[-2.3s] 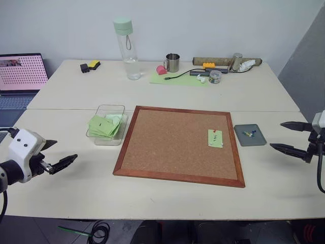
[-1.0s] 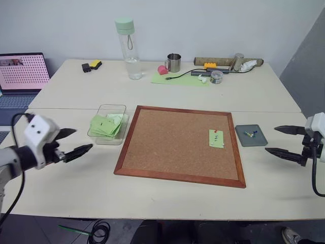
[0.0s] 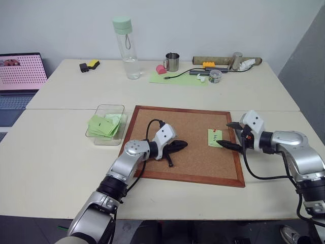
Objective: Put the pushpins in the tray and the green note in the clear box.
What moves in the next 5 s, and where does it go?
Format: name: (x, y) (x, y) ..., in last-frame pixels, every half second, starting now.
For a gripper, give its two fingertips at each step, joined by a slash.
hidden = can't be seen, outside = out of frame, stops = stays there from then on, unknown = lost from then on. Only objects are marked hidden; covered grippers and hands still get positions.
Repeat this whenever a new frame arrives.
red pushpin: (215, 131) (215, 131) (215, 128) (216, 122) (239, 126) (253, 132) hidden hidden hidden hidden hidden
white pushpin: hidden (222, 144) (222, 144) (222, 144) (222, 144) (222, 144) (222, 144) (222, 144) (222, 143) (227, 137) (241, 135)
right gripper: (226, 125)/(216, 141) (220, 125)/(213, 135) (216, 126)/(213, 129) (216, 120)/(214, 123) (239, 124)/(237, 126) (255, 127)/(249, 133) (240, 131)/(231, 142) (225, 137)/(220, 146) (221, 140)/(219, 143) (227, 136)/(226, 137) (243, 132)/(239, 135)

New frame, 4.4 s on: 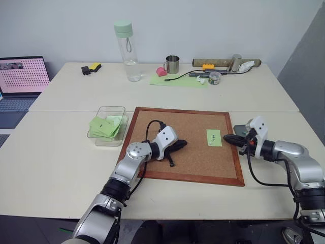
white pushpin: (224, 138) (238, 136) (249, 134) hidden (251, 135) hidden hidden hidden hidden hidden hidden
white pushpin: (211, 143) (211, 143) (211, 143) (211, 143) (211, 143) (210, 140) (209, 135) (208, 130) (204, 129) (199, 131) (196, 131)
green paper note: (214, 138) (214, 138) (214, 138) (214, 138) (214, 138) (213, 135) (213, 129) (212, 123) (207, 120) (202, 120) (199, 120)
left gripper: (185, 141)/(187, 143) (185, 141)/(187, 143) (185, 141)/(187, 142) (186, 141)/(187, 142) (185, 141)/(187, 142) (182, 138)/(185, 140) (178, 133)/(182, 135) (176, 128)/(181, 131) (192, 125)/(196, 125) (201, 118)/(205, 117) (202, 116)/(203, 116)
right gripper: (224, 136)/(223, 138) (240, 133)/(236, 135) (253, 128)/(246, 133) (234, 130)/(224, 141) (216, 136)/(209, 145) (212, 135)/(208, 142) (211, 132)/(207, 136) (209, 128)/(206, 131) (203, 127)/(202, 130) (198, 129)/(197, 132) (195, 130)/(195, 133)

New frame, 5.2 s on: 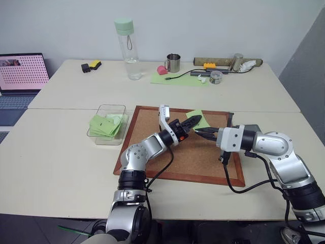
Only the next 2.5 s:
white pushpin: (196, 131) (225, 116) (246, 132) hidden (257, 141) (257, 141)
green paper note: (198, 120) (193, 125) (191, 122) (179, 114) (131, 107) (114, 121)
left gripper: (201, 116)/(202, 116) (195, 120)/(197, 119) (194, 117)/(195, 116) (183, 109)/(184, 108) (133, 102)/(135, 101) (109, 99)/(119, 100)
right gripper: (195, 129)/(195, 132) (224, 114)/(223, 116) (248, 128)/(246, 131) (250, 120)/(240, 134) (227, 103)/(220, 125) (218, 100)/(212, 123)

